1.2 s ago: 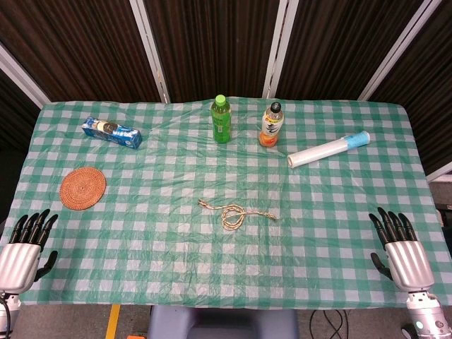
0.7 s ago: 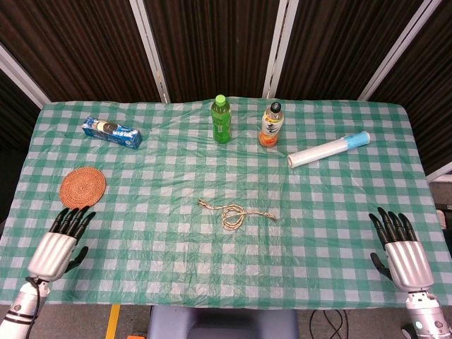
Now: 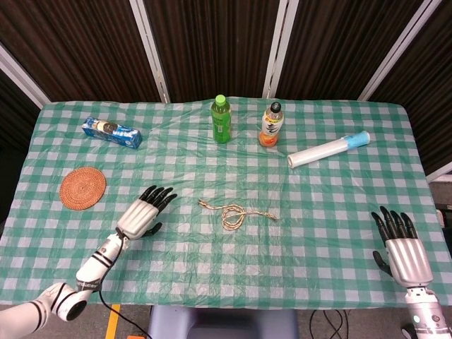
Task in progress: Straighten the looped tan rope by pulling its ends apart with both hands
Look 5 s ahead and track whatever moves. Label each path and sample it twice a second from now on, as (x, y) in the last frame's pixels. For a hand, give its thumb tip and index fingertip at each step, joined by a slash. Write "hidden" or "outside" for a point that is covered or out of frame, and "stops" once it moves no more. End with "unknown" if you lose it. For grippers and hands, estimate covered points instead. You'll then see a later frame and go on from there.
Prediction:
left robot hand: (160, 223)/(177, 195) (191, 214)/(203, 196) (205, 213)/(213, 200) (201, 209)/(206, 203) (201, 208)/(204, 205) (200, 208)/(203, 206) (198, 211)/(201, 208) (195, 214)/(197, 211) (191, 214)/(193, 211) (189, 214)/(191, 211) (188, 213)/(190, 210)
right robot hand: (375, 251)/(372, 213) (379, 249)/(378, 210) (383, 248)/(382, 208) (383, 248)/(383, 208) (384, 249)/(383, 209) (384, 249)/(383, 209) (346, 238)/(341, 209) (297, 224)/(287, 208) (273, 215)/(265, 203) (264, 210)/(258, 201) (260, 207)/(256, 200)

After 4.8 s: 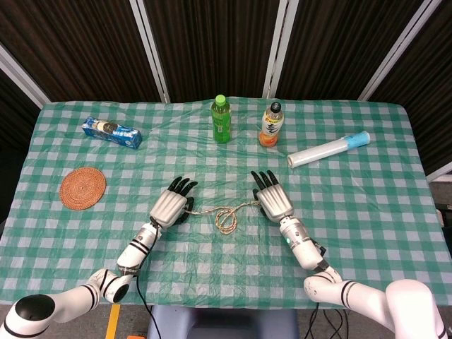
tan rope: (225, 216) (225, 216) (225, 216) (227, 214) (240, 212) (248, 214) (251, 214) stops
left robot hand: (188, 213)/(190, 210) (187, 213)/(189, 210) (187, 213)/(189, 209) (182, 212)/(184, 209) (166, 213)/(168, 211) (146, 213)/(149, 210) (128, 213)/(130, 210) (120, 215)/(122, 211) (123, 217)/(124, 214) (121, 221)/(125, 210) (104, 225)/(110, 193)
right robot hand: (261, 208)/(256, 200) (258, 206)/(257, 201) (259, 205)/(258, 201) (272, 202)/(270, 198) (316, 199)/(314, 194) (352, 207)/(351, 203) (375, 212)/(374, 208) (384, 216)/(383, 212) (382, 220)/(381, 215) (386, 219)/(382, 206) (391, 224)/(390, 190)

